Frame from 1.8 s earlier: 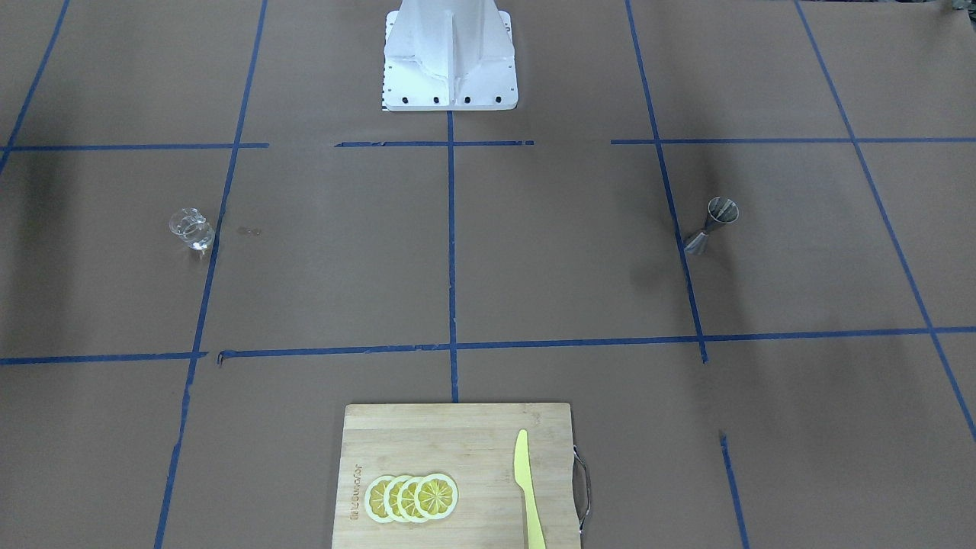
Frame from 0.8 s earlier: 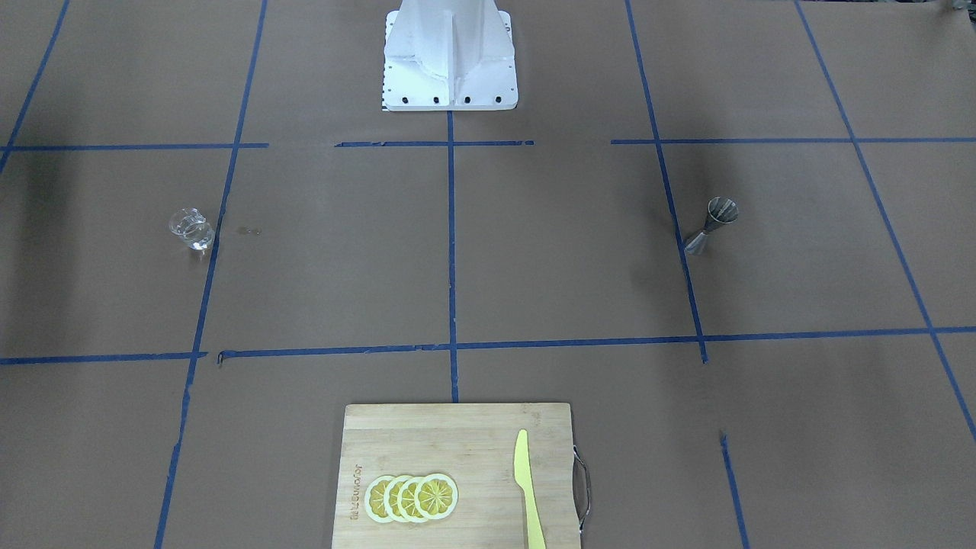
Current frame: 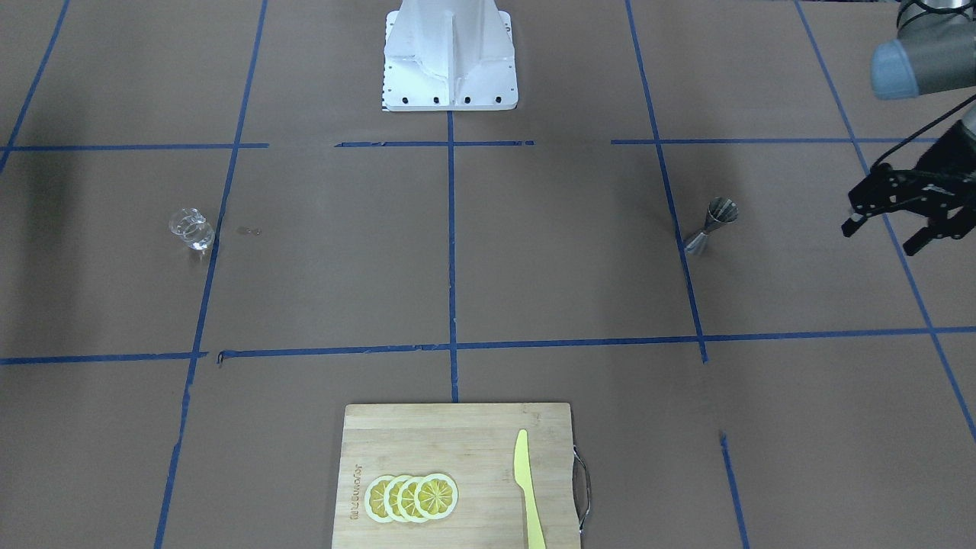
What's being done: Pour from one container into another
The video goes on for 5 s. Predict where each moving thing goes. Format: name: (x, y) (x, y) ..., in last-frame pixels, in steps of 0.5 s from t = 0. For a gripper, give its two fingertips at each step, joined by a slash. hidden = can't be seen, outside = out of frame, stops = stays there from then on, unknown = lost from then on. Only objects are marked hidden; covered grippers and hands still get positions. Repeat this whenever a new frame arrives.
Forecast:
robot's left gripper: (912, 250)/(853, 232) (789, 246)/(731, 230) (776, 223)/(716, 217) (755, 201)/(704, 197) (763, 204)/(712, 202) (762, 210)/(712, 210) (758, 213)/(707, 213) (751, 221)/(701, 221) (755, 228)/(706, 229) stops

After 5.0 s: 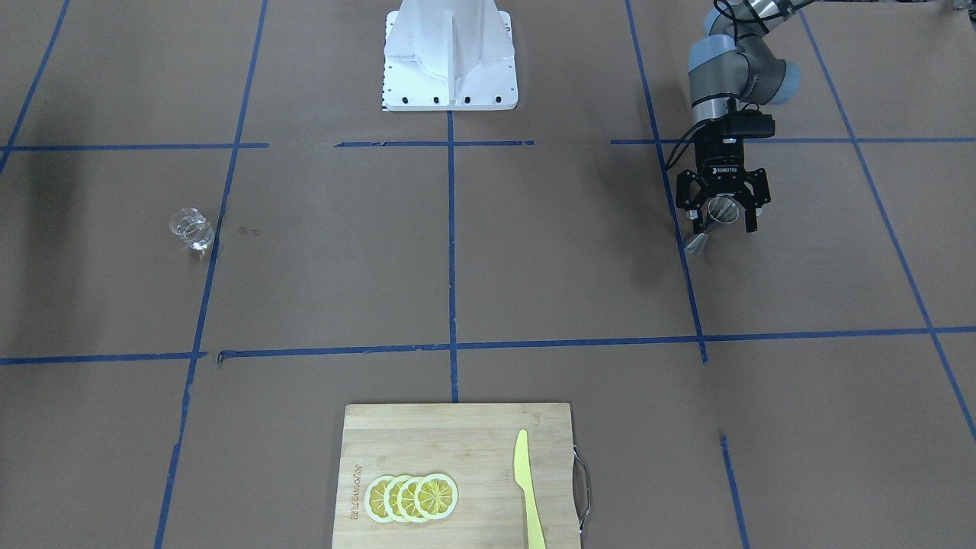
steel double-cone jigger: (712, 223) (712, 223) (712, 223) (712, 223) (712, 223) (713, 223) (714, 223) (713, 219) (711, 215) (710, 208) (707, 199)
robot's left gripper: (750, 233)/(701, 234) (746, 233)/(697, 235) (742, 236)/(694, 238) (737, 236)/(692, 238) (732, 235)/(690, 237) (727, 237)/(694, 238) (720, 239)/(701, 239) (717, 238)/(704, 238) (714, 232)/(702, 232) (710, 225)/(698, 225) (709, 213)/(696, 211)
robot's right gripper: outside outside outside outside outside outside outside outside outside outside (10, 250)/outside

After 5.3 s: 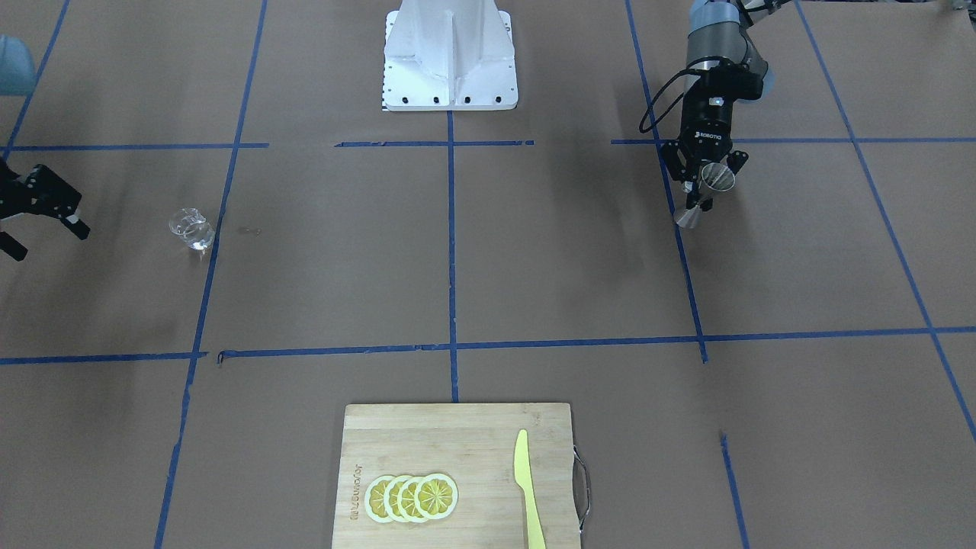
robot's right gripper: (67, 243)/(8, 264) (160, 220)/(102, 234) (187, 199)/(129, 206) (203, 194)/(144, 198) (215, 203)/(158, 206) (223, 213)/(168, 215) (228, 215)/(174, 217) (230, 220)/(176, 222) (223, 228)/(169, 229) (224, 232)/(171, 233) (230, 241)/(177, 243)

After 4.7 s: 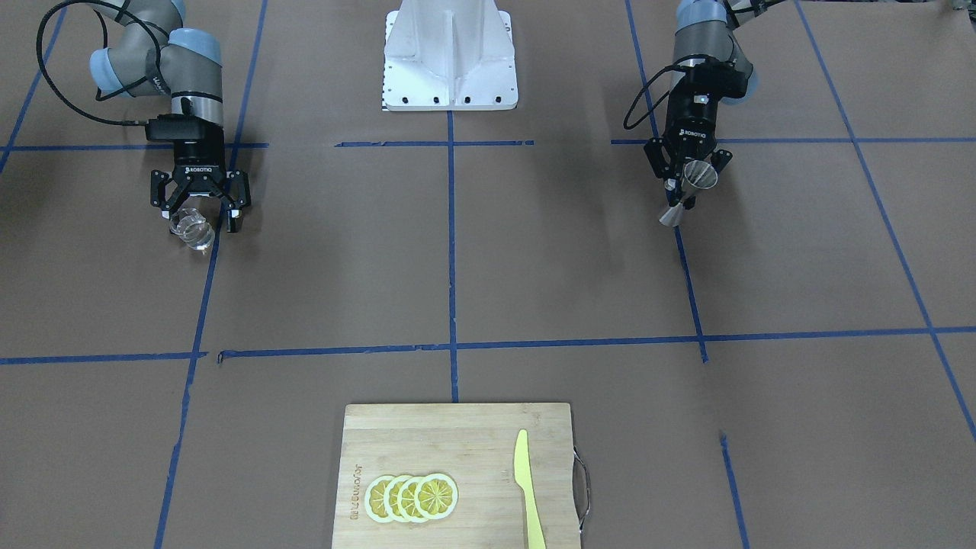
steel double-cone jigger: (689, 191) (689, 190) (689, 189) (689, 189) (686, 189) (681, 188) (676, 188) (624, 184) (568, 191) (525, 203) (501, 203)
small clear glass cup: (192, 230) (192, 230) (192, 230) (196, 229) (209, 227) (227, 225) (245, 223) (308, 212) (354, 194) (373, 175) (382, 162)
robot's left gripper: (688, 208)/(675, 206) (688, 207)/(675, 205) (688, 207)/(675, 204) (688, 207)/(675, 204) (687, 206)/(675, 204) (688, 207)/(675, 205) (668, 204)/(655, 202) (616, 200)/(603, 197) (574, 207)/(561, 202) (521, 228)/(510, 222) (476, 227)/(467, 220)
robot's right gripper: (230, 237)/(177, 238) (229, 242)/(178, 244) (225, 244)/(178, 246) (222, 246)/(180, 248) (213, 251)/(183, 252) (220, 248)/(189, 250) (274, 243)/(241, 248) (339, 236)/(306, 242) (375, 217)/(340, 224) (400, 195)/(365, 202) (412, 170)/(377, 178)

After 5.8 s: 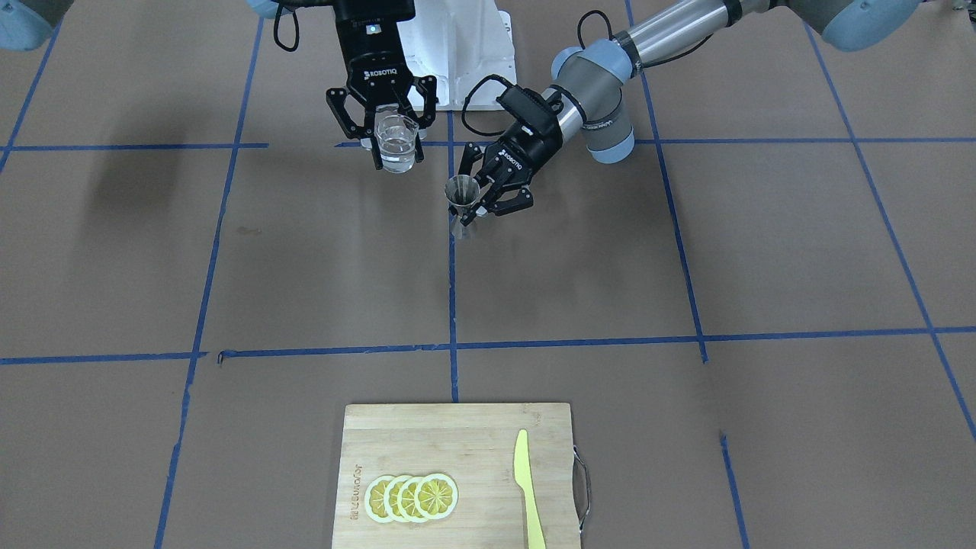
steel double-cone jigger: (462, 203) (456, 203) (450, 204) (444, 204) (440, 205) (436, 206) (435, 207) (432, 206) (427, 204) stops
small clear glass cup: (396, 142) (399, 149) (401, 156) (402, 162) (402, 162) (401, 162) (400, 162) (398, 162) stops
robot's left gripper: (461, 223)/(452, 214) (460, 223)/(451, 215) (452, 223)/(443, 215) (444, 224)/(435, 216) (436, 226)/(427, 217) (435, 226)/(425, 217) (435, 227)/(426, 219) (433, 227)/(424, 218) (428, 224)/(420, 215) stops
robot's right gripper: (422, 165)/(385, 172) (423, 179)/(386, 184) (425, 182)/(388, 185) (422, 184)/(386, 186) (421, 185)/(386, 187) (417, 185)/(383, 187) (412, 187)/(381, 187) (408, 188)/(377, 188) (403, 190)/(373, 189) stops

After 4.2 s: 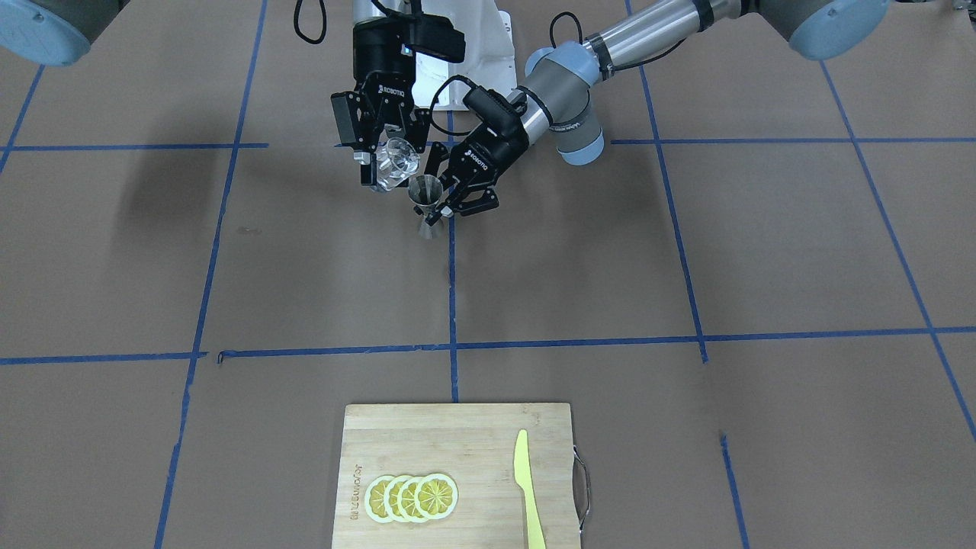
steel double-cone jigger: (425, 203) (424, 202) (423, 201) (422, 200) (422, 200) (421, 200) (421, 198) (423, 199) (424, 201) (441, 197) (479, 188)
small clear glass cup: (395, 163) (393, 164) (391, 165) (389, 166) (386, 166) (383, 166) (381, 166) (386, 161) (392, 156) (380, 154) (343, 159)
robot's left gripper: (427, 223)/(418, 214) (424, 221)/(415, 212) (423, 220)/(414, 211) (423, 220)/(414, 211) (423, 220)/(414, 211) (422, 219)/(414, 210) (422, 218)/(413, 209) (422, 218)/(413, 209) (421, 217)/(413, 209) (431, 220)/(421, 212) (475, 209)/(464, 201)
robot's right gripper: (402, 190)/(373, 189) (400, 191)/(372, 189) (397, 192)/(370, 189) (392, 193)/(367, 189) (387, 194)/(364, 188) (382, 194)/(361, 187) (381, 193)/(361, 186) (383, 192)/(363, 185) (402, 185)/(373, 180) (406, 181)/(370, 179) (372, 184)/(330, 185)

